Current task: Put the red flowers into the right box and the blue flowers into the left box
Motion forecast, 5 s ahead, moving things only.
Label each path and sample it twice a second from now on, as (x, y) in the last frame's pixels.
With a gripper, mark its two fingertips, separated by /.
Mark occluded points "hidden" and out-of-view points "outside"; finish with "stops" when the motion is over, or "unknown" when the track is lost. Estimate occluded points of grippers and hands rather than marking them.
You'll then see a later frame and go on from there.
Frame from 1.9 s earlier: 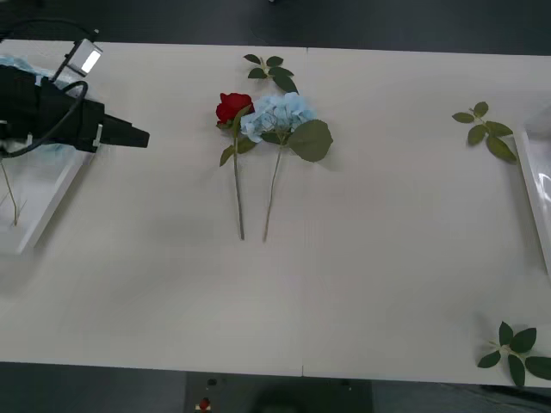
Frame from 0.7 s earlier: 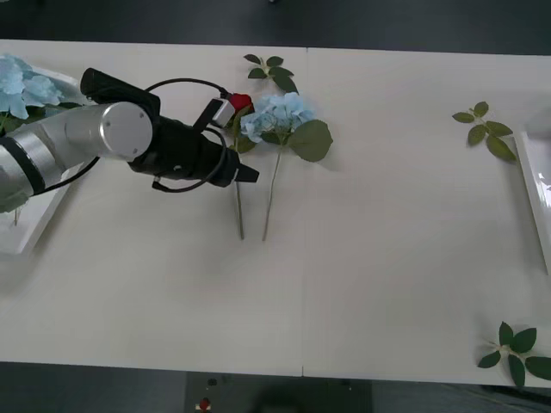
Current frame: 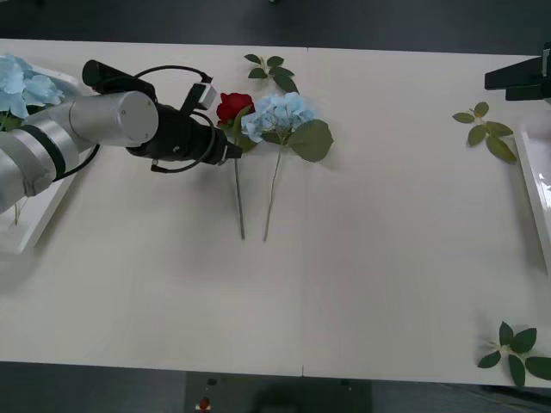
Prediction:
red rose: (236, 145) (236, 145) (236, 145) (236, 145) (236, 145) (237, 145) (237, 145) (237, 145) (226, 140) (209, 146) (188, 119)
blue hydrangea: (284, 140) (284, 140) (284, 140) (284, 140) (287, 143) (293, 147) stops
robot's left gripper: (239, 152)/(205, 143) (245, 154)/(211, 146) (257, 155)/(222, 143) (250, 164)/(222, 147) (236, 155)/(235, 155) (237, 156)/(234, 154) (244, 165)/(224, 151) (236, 161)/(221, 149) (222, 152)/(222, 152) (209, 158)/(208, 157) (175, 162)/(174, 162)
robot's right gripper: (485, 82)/(502, 94) (431, 144)/(446, 156) (424, 148)/(438, 157) stops

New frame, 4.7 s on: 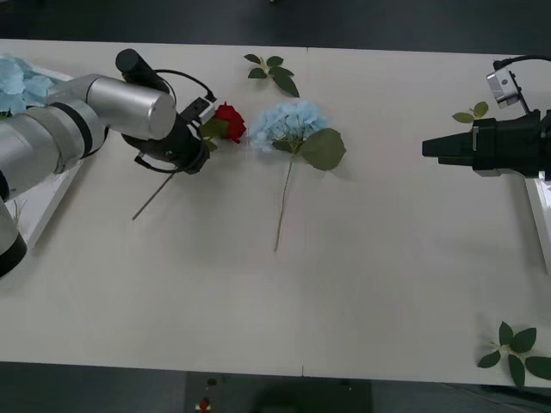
red rose: (201, 148) (178, 100) (155, 52) (146, 30) (182, 26) (235, 22) (273, 39) (302, 69) stops
robot's left gripper: (193, 159)/(193, 158) (172, 140)/(172, 140) (162, 70)/(161, 70) (162, 25)/(161, 25) (186, 12)/(185, 12) (248, 12)/(248, 12) (299, 52)/(299, 52) (318, 79)/(318, 79) (318, 79)/(318, 79) (318, 78)/(318, 78) (322, 77)/(314, 79)
robot's right gripper: (424, 148)/(438, 157) (424, 148)/(438, 157) (424, 148)/(438, 156) (435, 119)/(442, 134) (453, 90)/(457, 78) (388, 147)/(407, 136) (312, 157)/(335, 149) (291, 130)/(316, 128) (282, 176)/(306, 170) (292, 169)/(296, 168) (295, 167)/(295, 167)

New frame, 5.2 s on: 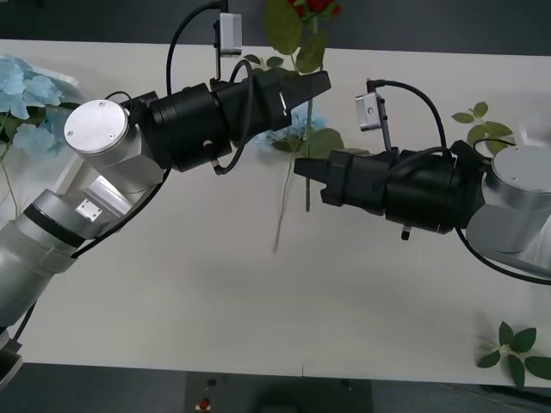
red rose: (305, 65) (416, 40) (505, 19) hidden hidden hidden hidden hidden hidden hidden hidden
robot's left gripper: (327, 76)/(310, 79) (331, 75)/(307, 80) (300, 70)/(278, 75) (201, 82)/(184, 81) (152, 95)/(134, 100) (169, 88)/(135, 93) (210, 79)/(172, 92) (243, 105)/(200, 110) (276, 116)/(233, 120) (284, 152)/(241, 150) (286, 162)/(243, 157)
robot's right gripper: (295, 163)/(295, 163) (370, 129)/(370, 129) outside outside outside outside outside outside outside outside (498, 174)/(502, 154)

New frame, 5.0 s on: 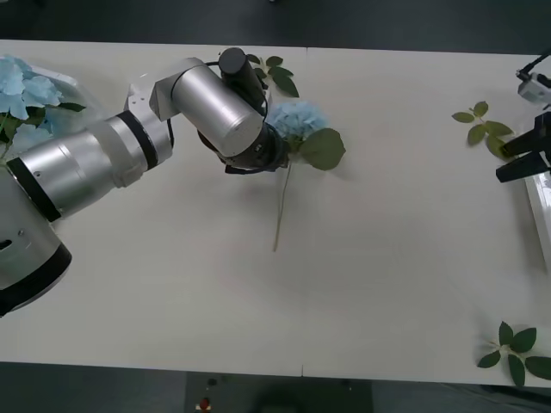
blue hydrangea: (296, 150) (296, 150) (296, 150) (296, 150) (293, 149) (286, 143) (274, 131) (262, 119) (216, 60) (162, 12) (79, 4)
robot's left gripper: (286, 162)/(243, 157) (301, 170)/(259, 163) (307, 180)/(266, 171) (304, 184)/(265, 172) (287, 176)/(278, 173) (283, 171)/(283, 171) (275, 171)/(274, 171) (247, 145)/(246, 145) (197, 85)/(197, 85) (151, 37)/(151, 37) (64, 18)/(63, 18)
robot's right gripper: (498, 174)/(502, 154) (423, 180)/(426, 153) (392, 203)/(400, 172) (414, 194)/(421, 158) (425, 192)/(433, 156) stops

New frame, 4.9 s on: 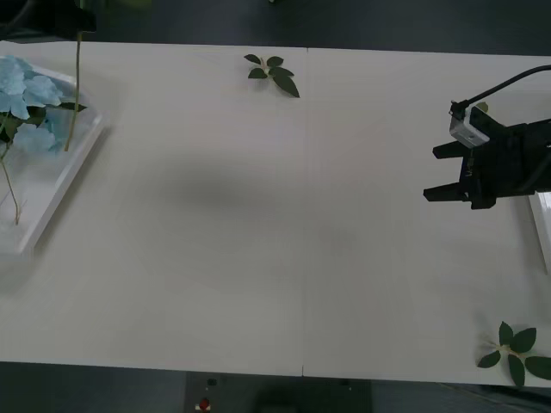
blue hydrangea: (93, 4) (24, 4) hidden hidden hidden (7, 105) (10, 112) (13, 120) stops
robot's left gripper: (82, 20)/(82, 20) (3, 30)/(3, 30) outside outside outside outside outside (2, 123)/outside outside outside outside

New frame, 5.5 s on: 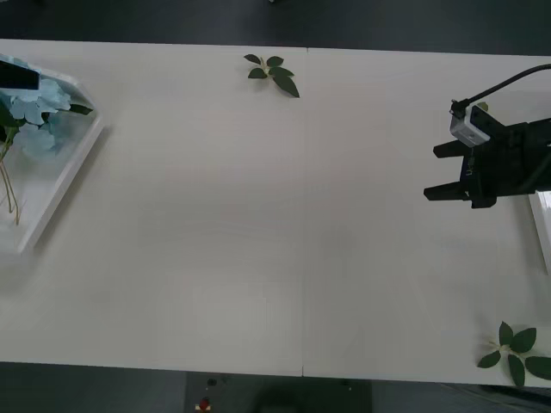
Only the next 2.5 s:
robot's left gripper: (38, 79)/(9, 71) (142, 134)/(110, 122) (160, 210)/(132, 166) (179, 238)/(174, 179) (240, 233)/(228, 181) (218, 214)/(205, 165)

